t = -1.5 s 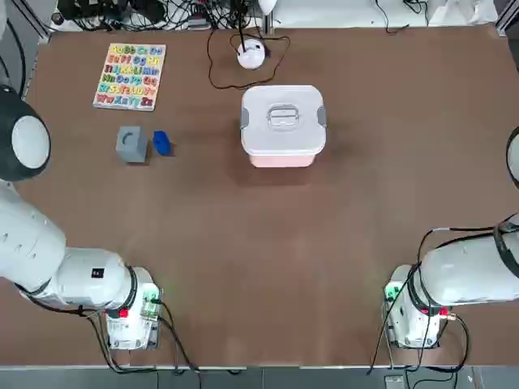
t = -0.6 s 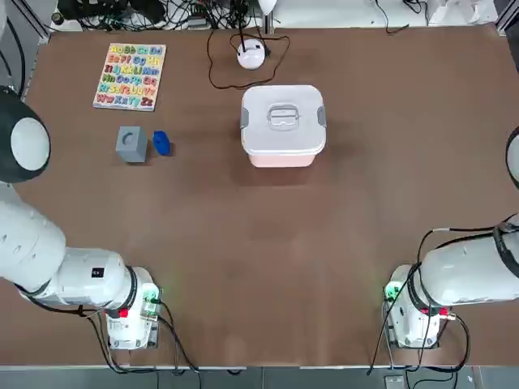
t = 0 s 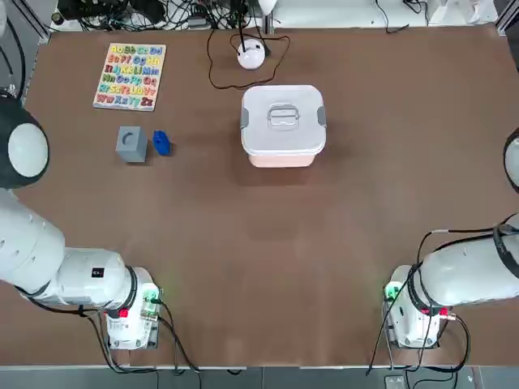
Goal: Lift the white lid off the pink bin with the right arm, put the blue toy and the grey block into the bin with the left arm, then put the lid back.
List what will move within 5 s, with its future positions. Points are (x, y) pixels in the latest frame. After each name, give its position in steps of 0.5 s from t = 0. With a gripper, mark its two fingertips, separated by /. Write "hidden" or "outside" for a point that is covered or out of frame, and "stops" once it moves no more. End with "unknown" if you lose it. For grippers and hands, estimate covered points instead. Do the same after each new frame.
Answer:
left gripper: outside outside outside (92, 27)/(120, 24) (100, 34)/(127, 32) (104, 42)/(132, 39) (105, 44)/(133, 41) (105, 44)/(133, 41) (105, 44)/(133, 42) (107, 47)/(134, 45) (107, 48)/(134, 46)
right gripper: outside outside (307, 74)/(311, 57) (298, 98)/(302, 79) (295, 109)/(299, 91) (295, 105)/(300, 88) (296, 104)/(300, 89) (297, 111)/(300, 96) (296, 115)/(300, 100) (295, 119)/(298, 104) (290, 116)/(294, 101)

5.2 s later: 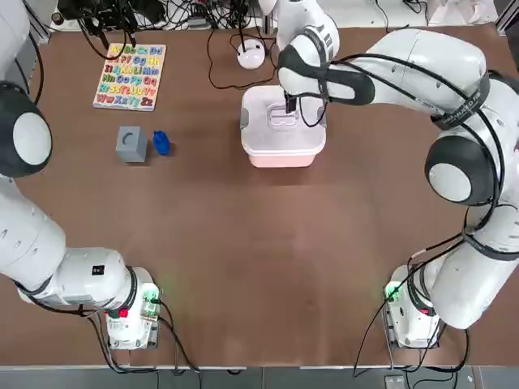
white lid with handle: (283, 120) (283, 120) (283, 120) (283, 120) (283, 120) (284, 115) (294, 97) (327, 68) (351, 63) (363, 61) (371, 60)
left gripper: (107, 49)/(135, 46) (107, 49)/(135, 46) (107, 49)/(135, 46) (113, 53)/(138, 51) (124, 64)/(147, 61) (129, 81)/(152, 77) (133, 89)/(156, 87) (146, 113)/(167, 112) (150, 132)/(170, 131) (151, 139)/(169, 137) (151, 139)/(166, 137)
right gripper: (288, 113)/(292, 99) (289, 119)/(292, 105) (289, 124)/(292, 110) (288, 123)/(291, 111) (286, 116)/(288, 112) (287, 111)/(289, 107) (297, 87)/(298, 83) (330, 57)/(331, 53) (353, 49)/(356, 45) (365, 47)/(367, 44) (373, 46)/(375, 43)

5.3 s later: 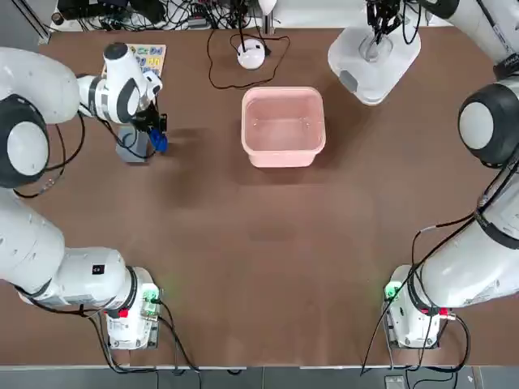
blue toy: (158, 139) (181, 101) (246, 89) (266, 109) (268, 122) (265, 132) (263, 143) stops
left gripper: (151, 135)/(164, 135) (174, 96)/(187, 94) (239, 84)/(252, 81) (259, 105)/(272, 102) (232, 108)/(248, 105) (193, 106)/(213, 103) (154, 104)/(178, 100) (127, 129)/(149, 123) (129, 139)/(148, 133) (135, 139)/(152, 134) (133, 137)/(148, 133)

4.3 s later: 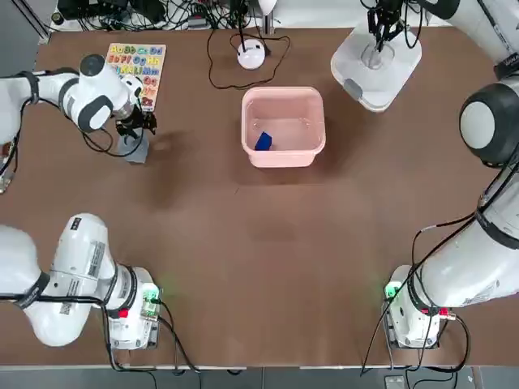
white lid with handle: (376, 62) (376, 62) (376, 62) (375, 62) (375, 62) (375, 62) (373, 62) (364, 62) (349, 66) (325, 79) (304, 96)
grey block: (133, 144) (132, 142) (132, 140) (140, 136) (181, 126) (223, 116) (258, 110) (269, 119) (276, 124) stops
left gripper: (135, 140)/(154, 135) (134, 138)/(149, 133) (132, 136)/(145, 132) (139, 132)/(149, 129) (180, 121)/(190, 118) (220, 110)/(230, 106) (253, 100)/(263, 96) (254, 97)/(267, 92) (234, 82)/(253, 76) (187, 55)/(212, 49) (141, 38)/(169, 34)
right gripper: (378, 51)/(380, 48) (378, 51)/(380, 48) (378, 51)/(380, 48) (378, 51)/(380, 48) (378, 51)/(380, 47) (377, 50)/(380, 47) (375, 50)/(378, 47) (367, 51)/(369, 48) (353, 57)/(355, 53) (328, 72)/(330, 68) (307, 89)/(308, 85)

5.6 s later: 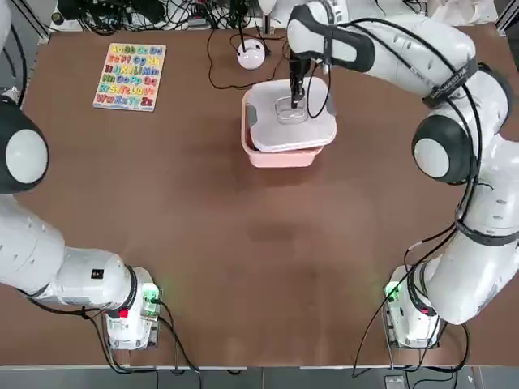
left gripper: (92, 28)/(121, 25) (76, 23)/(105, 20) (85, 31)/(114, 28) (87, 33)/(116, 30) (87, 32)/(115, 29) (87, 32)/(115, 29) (87, 31)/(115, 28) (86, 31)/(114, 28) (86, 31)/(114, 28) (85, 29)/(114, 26) (85, 26)/(114, 23)
right gripper: (294, 109)/(295, 105) (288, 116)/(289, 112) (288, 112)/(289, 108) (285, 111)/(286, 106) (285, 112)/(286, 108) (285, 112)/(286, 107) (285, 113)/(287, 105) (292, 112)/(292, 93) (309, 86)/(303, 65) (357, 52)/(337, 40) (423, 23)/(397, 21)

